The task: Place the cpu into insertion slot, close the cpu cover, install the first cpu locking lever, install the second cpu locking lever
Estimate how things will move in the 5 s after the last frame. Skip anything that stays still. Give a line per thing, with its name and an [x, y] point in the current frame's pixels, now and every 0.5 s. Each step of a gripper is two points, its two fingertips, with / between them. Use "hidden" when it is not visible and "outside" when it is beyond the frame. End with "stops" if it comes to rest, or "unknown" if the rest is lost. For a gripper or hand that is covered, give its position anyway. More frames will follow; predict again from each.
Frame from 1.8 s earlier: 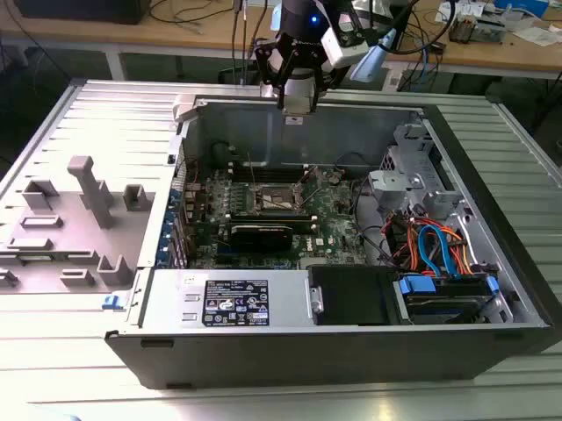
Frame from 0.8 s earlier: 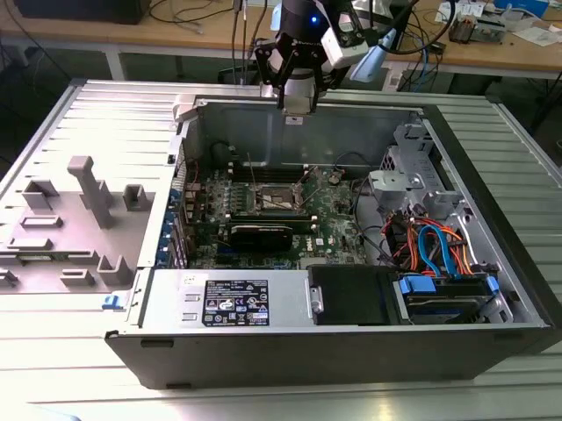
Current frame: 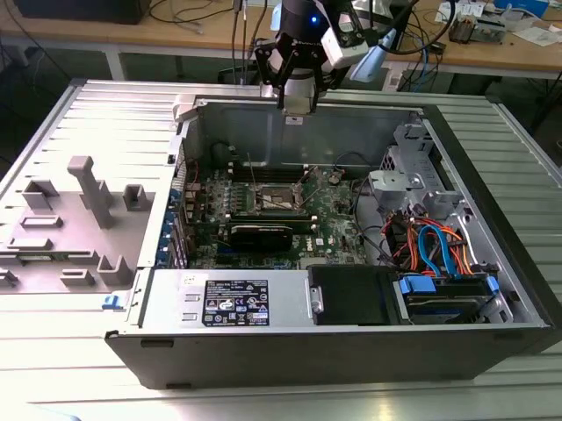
silver cpu chip: [297, 106] [296, 108] [295, 111] [294, 115] [293, 119] [292, 124] [292, 125] [290, 129] [290, 130] stops
gripper: [310, 110]/[282, 108] [309, 111]/[281, 110] [307, 115]/[279, 113] [306, 119]/[278, 118] [306, 123]/[277, 122] [305, 128]/[277, 127] [305, 131]/[276, 130] [304, 134]/[275, 133] [303, 134]/[275, 134] [303, 136]/[274, 135] [303, 140]/[274, 139]

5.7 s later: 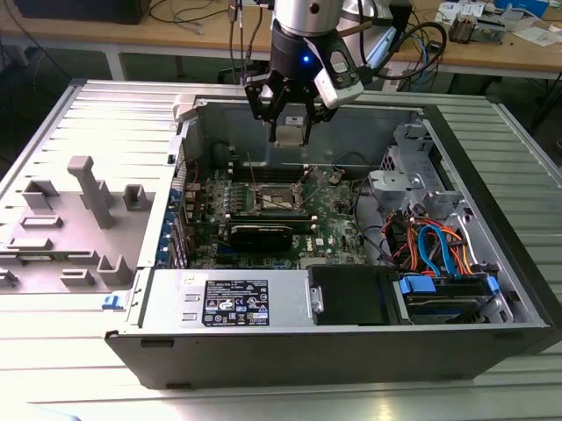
silver cpu chip: [289, 137] [289, 137] [289, 138] [289, 140] [289, 140] [289, 141] [289, 143] [288, 146] [288, 150] [287, 153] [287, 157]
gripper: [302, 141]/[274, 140] [302, 141]/[274, 140] [302, 142]/[274, 142] [302, 144]/[274, 143] [302, 144]/[274, 144] [302, 145]/[274, 144] [302, 147]/[274, 147] [302, 150]/[274, 150] [301, 154]/[273, 154] [301, 157]/[273, 157] [300, 163]/[273, 162]

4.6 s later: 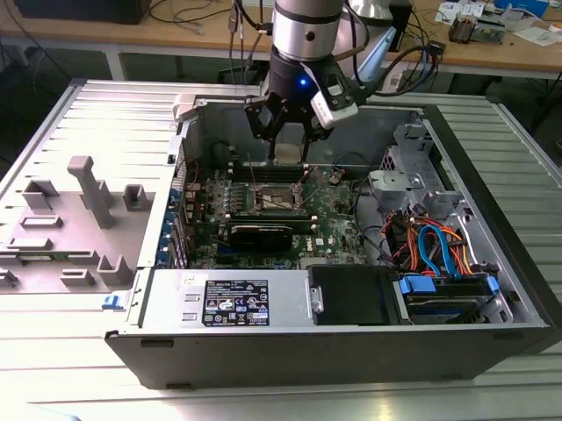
silver cpu chip: [287, 153] [287, 158] [287, 160] [287, 160] [287, 160] [287, 164] [286, 167] [286, 169] [286, 170] [285, 171] [283, 175]
gripper: [301, 158]/[273, 158] [300, 164]/[273, 163] [300, 164]/[273, 164] [300, 164]/[273, 164] [300, 165]/[273, 164] [299, 168]/[273, 168] [299, 171]/[272, 171] [299, 173]/[272, 173] [299, 173]/[272, 173] [298, 176]/[272, 176] [295, 179]/[269, 179]

